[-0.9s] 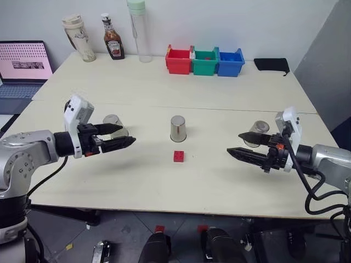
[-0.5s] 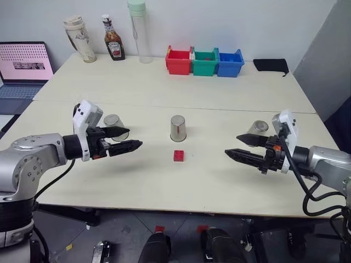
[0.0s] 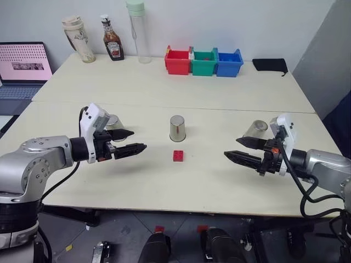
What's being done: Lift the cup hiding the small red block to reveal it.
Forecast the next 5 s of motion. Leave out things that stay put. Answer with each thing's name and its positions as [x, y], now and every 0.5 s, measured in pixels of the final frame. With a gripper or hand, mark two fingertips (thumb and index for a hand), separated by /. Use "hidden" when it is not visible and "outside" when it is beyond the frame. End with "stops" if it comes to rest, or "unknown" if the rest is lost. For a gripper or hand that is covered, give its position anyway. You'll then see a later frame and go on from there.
steel cup: [178, 129] [178, 129] [178, 129] [177, 128] [178, 148] [181, 137] [173, 124] [109, 125] [111, 125] stops
steel cup: [116, 128] [116, 128] [116, 128] [116, 128] [116, 128] [116, 128] [126, 133] [182, 130] [183, 129] stops
left gripper: [147, 146]/[134, 133] [148, 147]/[136, 134] [148, 146]/[136, 133] [148, 153]/[136, 139] [147, 152]/[135, 138] [146, 150]/[134, 135] [146, 148]/[134, 133] [124, 146]/[108, 134] [121, 136]/[100, 127] [119, 124]/[96, 118] [121, 122]/[99, 117]
right gripper: [224, 153]/[235, 140] [223, 152]/[235, 140] [227, 152]/[239, 139] [224, 154]/[236, 141] [224, 152]/[236, 139] [224, 151]/[236, 138] [222, 150]/[235, 138] [216, 161]/[227, 145] [207, 158]/[217, 138] [200, 156]/[209, 133] [205, 152]/[216, 130]
hand on the left: outside outside outside [185, 135]/[166, 133] [187, 155]/[168, 152] [188, 145]/[172, 142] [180, 132]/[166, 127] [116, 139]/[106, 127] [200, 112]/[192, 106] [293, 93]/[289, 90] outside
hand on the right: outside outside outside outside outside [180, 58]/[156, 43] [118, 128]/[108, 129] [176, 130]/[170, 134] outside outside outside

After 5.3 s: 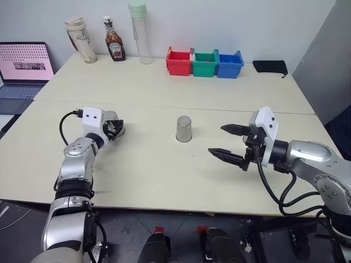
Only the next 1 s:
steel cup: [113, 125] [95, 125] [90, 129]
left gripper: [123, 121]/[101, 116] [105, 121]/[83, 117] [102, 121]/[78, 116]
right gripper: [208, 149]/[220, 128] [205, 147]/[217, 126] [200, 148]/[213, 128]

